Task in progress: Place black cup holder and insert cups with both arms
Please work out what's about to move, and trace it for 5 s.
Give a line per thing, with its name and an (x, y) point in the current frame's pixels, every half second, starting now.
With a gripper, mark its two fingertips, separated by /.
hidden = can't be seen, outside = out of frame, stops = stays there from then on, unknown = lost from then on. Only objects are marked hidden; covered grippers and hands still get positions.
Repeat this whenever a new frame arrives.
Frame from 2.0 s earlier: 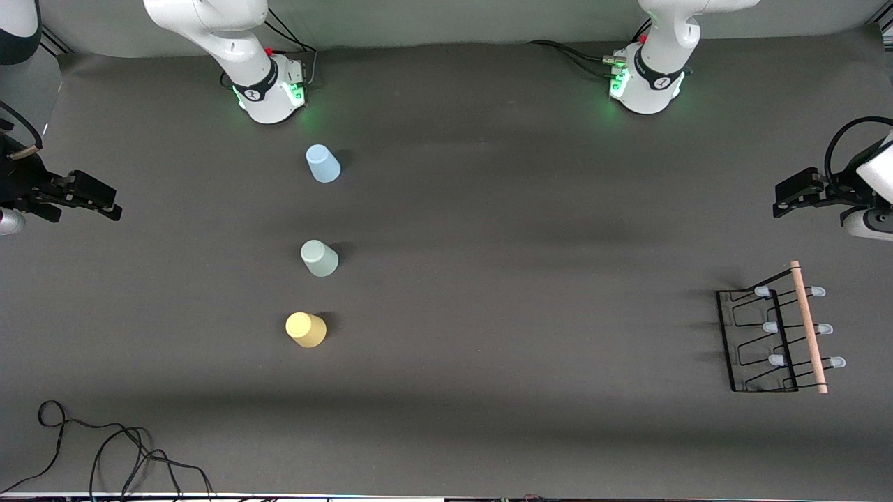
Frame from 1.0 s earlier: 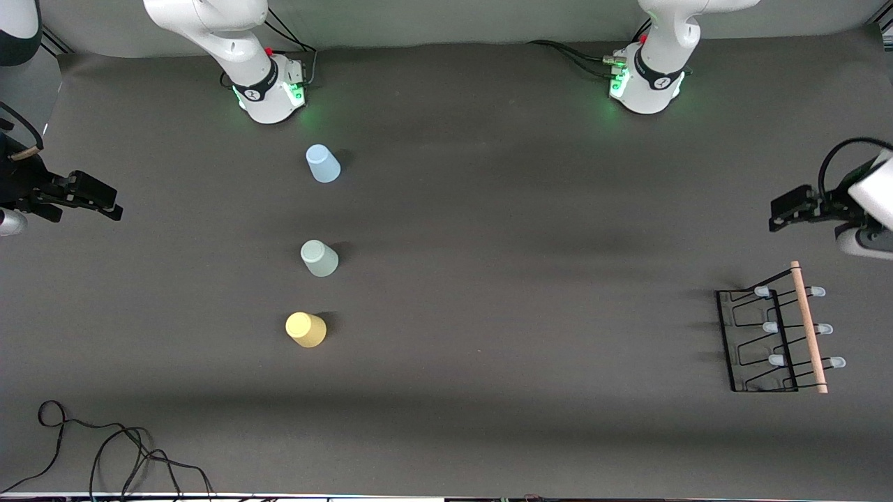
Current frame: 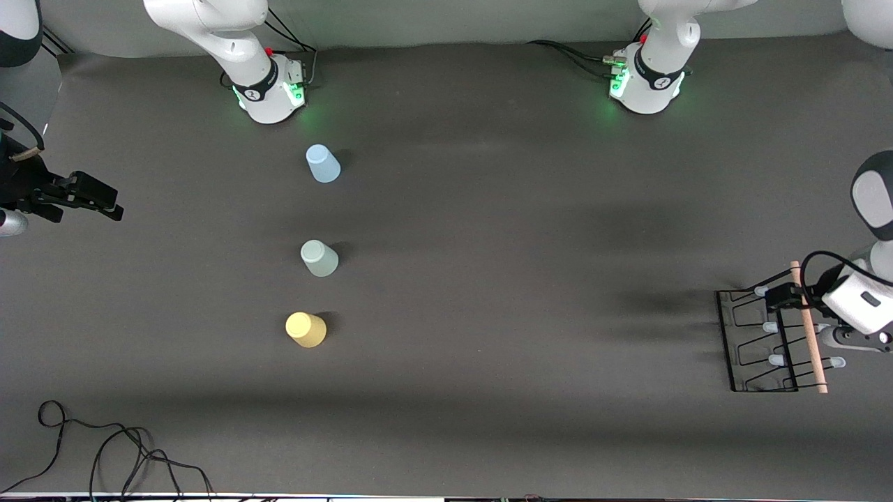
black wire cup holder with wooden handle: (776, 333) (776, 333) (776, 333) (776, 333) (776, 333) (777, 337) (758, 334) (708, 309) (616, 272) (534, 265) (502, 265)
robot's left gripper: (771, 308)/(823, 312) (795, 322)/(843, 326) (784, 323)/(820, 328) (788, 324)/(815, 328) (796, 323)/(817, 327) (803, 327)/(811, 328) (790, 329)/(798, 330) (737, 302)/(746, 303) (634, 262)/(642, 261) (537, 249)/(545, 248) (497, 249)/(505, 248)

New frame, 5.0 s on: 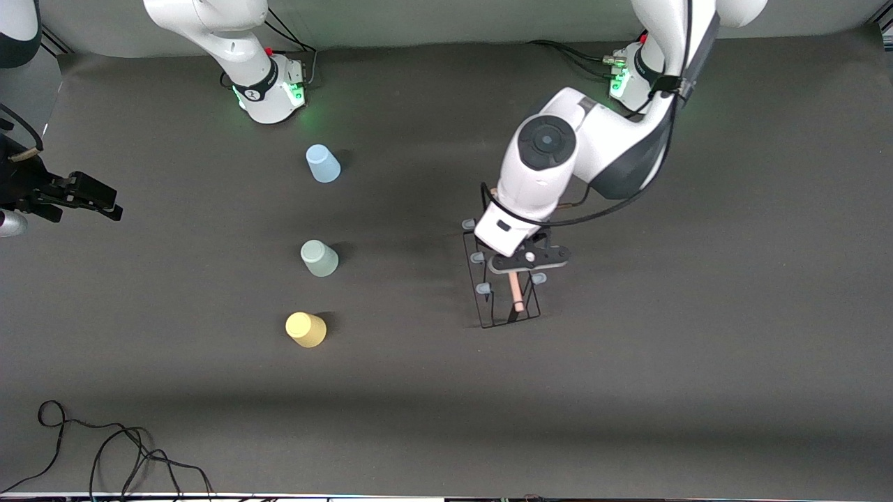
black wire cup holder with wooden handle: (504, 265) (482, 261) (474, 259) stops
pale green cup: (320, 258) (320, 258) (320, 258) (320, 258) (320, 258) (320, 258) (320, 258) (320, 258) (320, 258) (315, 260) (337, 246)
robot's left gripper: (501, 250)/(509, 249) (470, 241)/(477, 241) (461, 243)/(480, 241) (462, 257)/(506, 253) (572, 265)/(623, 263) (695, 275)/(751, 276) (743, 253)/(801, 258) (788, 240)/(852, 243) (802, 231)/(867, 236) stops
robot's right gripper: (63, 217)/(118, 216) (63, 217)/(118, 216) (63, 217)/(118, 216) (65, 216)/(120, 215) (112, 224)/(163, 220) (202, 242)/(247, 242) (253, 251)/(291, 256) (297, 260)/(331, 267) (300, 253)/(332, 260) (303, 257)/(327, 262) (312, 238)/(338, 247)

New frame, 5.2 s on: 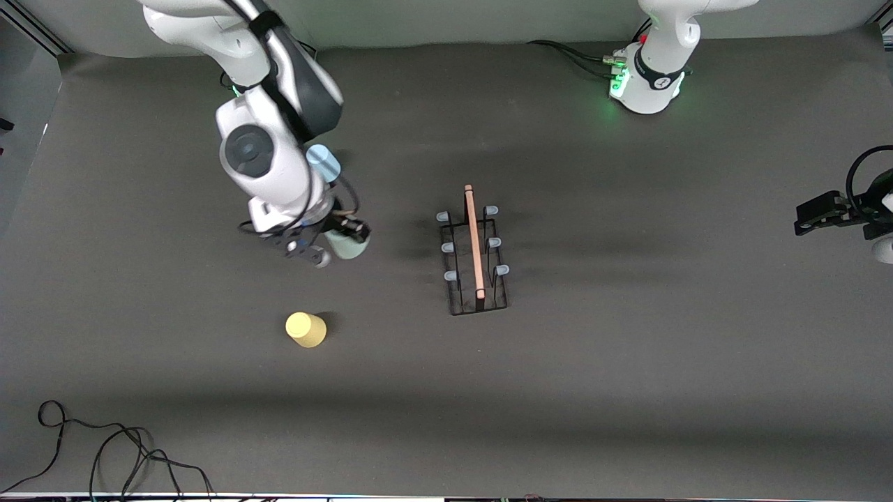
pale green cup: (346, 240) (394, 226) (434, 216) (439, 220) (442, 225) stops
robot's left gripper: (800, 229)/(864, 233) (794, 230)/(857, 234) (789, 231)/(848, 235) (788, 231)/(847, 235) (790, 231)/(851, 235) (791, 234)/(853, 238) (787, 240)/(848, 244) stops
robot's right gripper: (335, 228)/(362, 238) (393, 211)/(418, 224) (422, 203)/(447, 216) (425, 203)/(457, 220) (418, 213)/(451, 233) (327, 255)/(366, 272) (249, 298)/(289, 308) (265, 320)/(302, 329) (271, 326)/(306, 336) (279, 328)/(313, 338) (286, 330)/(309, 337)

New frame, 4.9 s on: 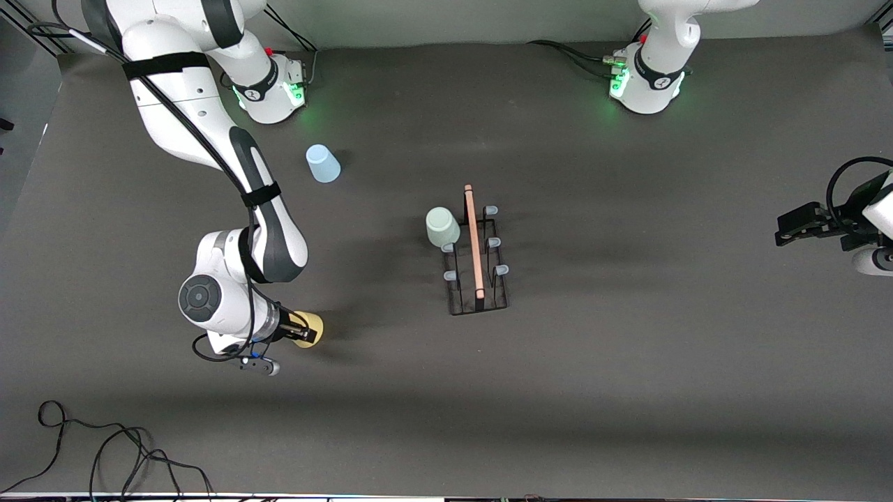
yellow cup: (304, 329) (310, 317) (377, 290) (432, 261) (441, 272) (447, 280) (457, 280) stops
robot's right gripper: (286, 330)/(309, 337) (288, 318)/(312, 327) (355, 290)/(378, 303) (412, 256)/(436, 271) (424, 265)/(447, 280) (426, 277)/(448, 293) (424, 275)/(451, 294) (413, 280)/(442, 301) (310, 267)/(348, 284) (161, 228)/(205, 238) (75, 207)/(128, 210)

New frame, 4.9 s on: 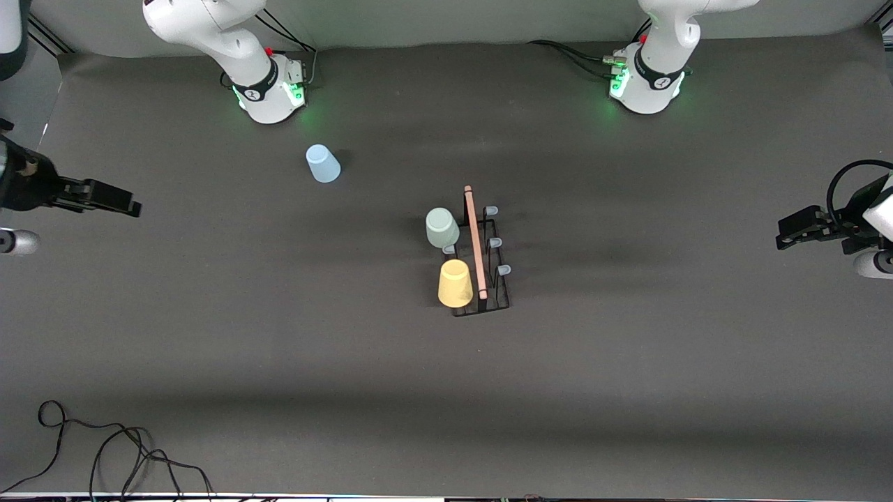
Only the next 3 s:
robot's right gripper: (84, 207)/(136, 211) (71, 206)/(124, 211) (65, 206)/(116, 211) (55, 194)/(105, 198) stops

